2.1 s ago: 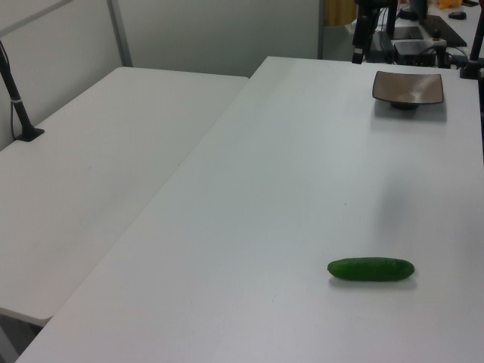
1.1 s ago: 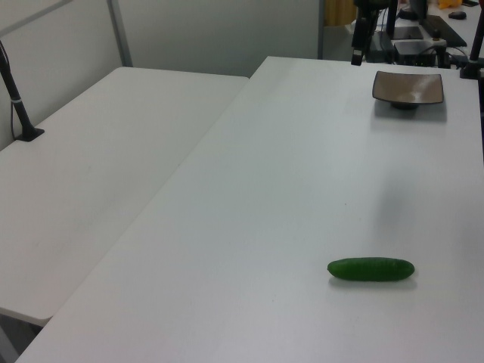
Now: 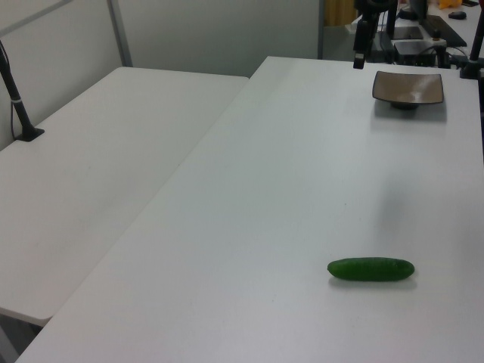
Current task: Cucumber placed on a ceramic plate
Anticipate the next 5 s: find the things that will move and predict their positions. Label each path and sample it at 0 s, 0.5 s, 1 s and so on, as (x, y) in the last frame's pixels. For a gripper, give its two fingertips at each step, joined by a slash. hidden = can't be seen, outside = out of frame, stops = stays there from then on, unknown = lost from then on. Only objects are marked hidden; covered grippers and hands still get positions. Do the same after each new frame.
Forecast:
green cucumber: (371, 269) (371, 269) (371, 269) (371, 269) (371, 269) (371, 269) (371, 269) (371, 269) (371, 273) (369, 258) (373, 179)
gripper: (366, 57)/(359, 70) (369, 64)/(363, 77) (366, 93)/(367, 110) (369, 130)/(373, 151) (371, 184)/(373, 212) (351, 231)/(350, 261) (361, 255)/(363, 286) (371, 263)/(373, 294) (372, 274)/(374, 289) (370, 262)/(371, 277) (373, 181)/(373, 193)

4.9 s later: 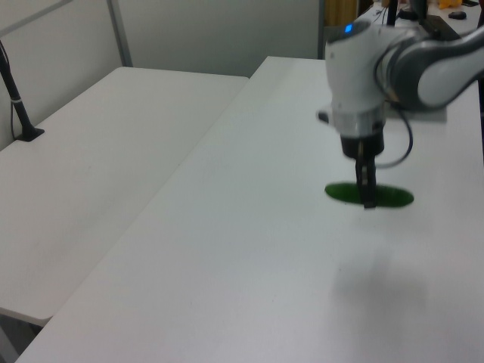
green cucumber: (369, 194) (387, 120) (390, 85) (395, 54) (389, 56) (393, 74) (397, 86) (399, 91) stops
gripper: (370, 200)/(370, 212) (387, 127)/(387, 136) (390, 94)/(390, 101) (395, 63)/(395, 68) (387, 61)/(385, 67) (393, 78)/(392, 85) (398, 90)/(397, 97) (400, 88)/(399, 98) (400, 74)/(397, 88) (407, 37)/(398, 49) (407, 11)/(391, 20)

